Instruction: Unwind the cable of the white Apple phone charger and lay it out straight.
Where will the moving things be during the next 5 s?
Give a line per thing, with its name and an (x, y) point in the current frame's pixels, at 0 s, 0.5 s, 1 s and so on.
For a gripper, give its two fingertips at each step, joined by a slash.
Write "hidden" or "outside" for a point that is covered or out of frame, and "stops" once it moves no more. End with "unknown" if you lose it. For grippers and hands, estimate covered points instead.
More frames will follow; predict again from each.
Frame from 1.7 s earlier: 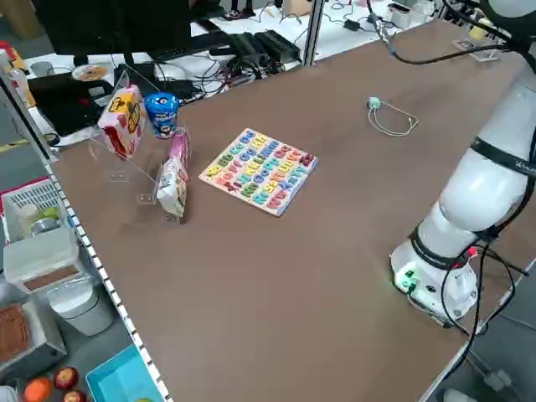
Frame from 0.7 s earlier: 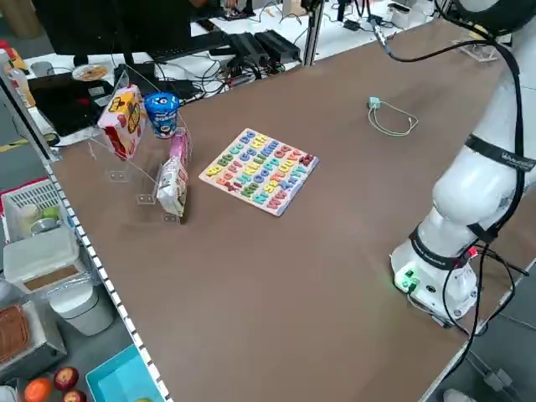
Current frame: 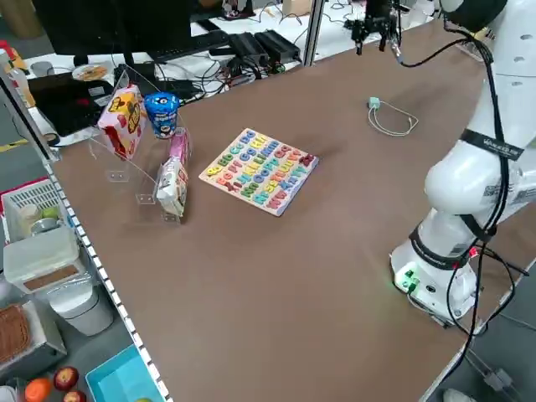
black robot gripper: (359, 54)/(382, 51) (364, 86)/(383, 83) (369, 117)/(384, 115) (369, 120)/(382, 118) (368, 123)/(379, 121) (368, 122)/(377, 121) (369, 120)/(375, 118) (369, 117)/(373, 116) (379, 112)/(382, 111) (391, 106)/(395, 106) (398, 109)/(402, 108)

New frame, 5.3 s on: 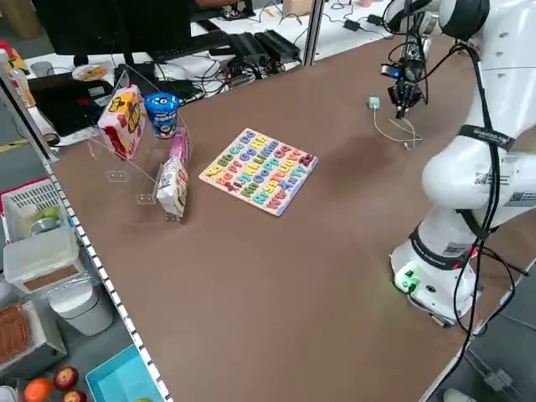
white phone charger with cable: (394, 124) (384, 120) (388, 115) (396, 109) (404, 103) (409, 105) (413, 109) (416, 112) stops
black robot gripper: (398, 118)/(402, 117) (380, 101)/(384, 101) (397, 86)/(400, 86) (421, 71)/(424, 71) (446, 57)/(449, 56) (437, 47)/(446, 49) (420, 40)/(437, 42) (405, 42)/(426, 44) (392, 58)/(412, 59) (384, 73)/(403, 72) (378, 87)/(397, 85)

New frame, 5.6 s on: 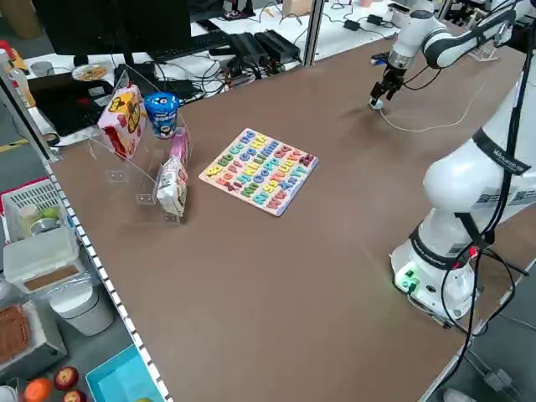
white phone charger with cable: (419, 113) (419, 114) (419, 114) (418, 112) (413, 104) (407, 95) (402, 88) (400, 90) (399, 92) stops
black robot gripper: (372, 104)/(389, 100) (370, 106)/(384, 102) (370, 107)/(381, 104) (370, 105)/(378, 102) (367, 92)/(375, 89) (365, 80)/(372, 76) (363, 71)/(370, 68) (360, 78)/(367, 75) (358, 83)/(365, 79) (358, 84)/(366, 80) (359, 68)/(369, 63)

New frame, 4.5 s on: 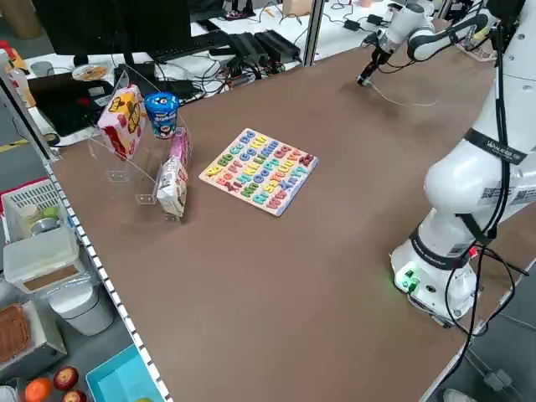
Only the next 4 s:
white phone charger with cable: (400, 94) (402, 95) (410, 112) (415, 122) stops
black robot gripper: (358, 84)/(366, 80) (359, 68)/(369, 63) (368, 58)/(378, 52) (377, 47)/(387, 41) (387, 34)/(398, 30) (373, 25)/(387, 21) (322, 21)/(343, 16) outside outside

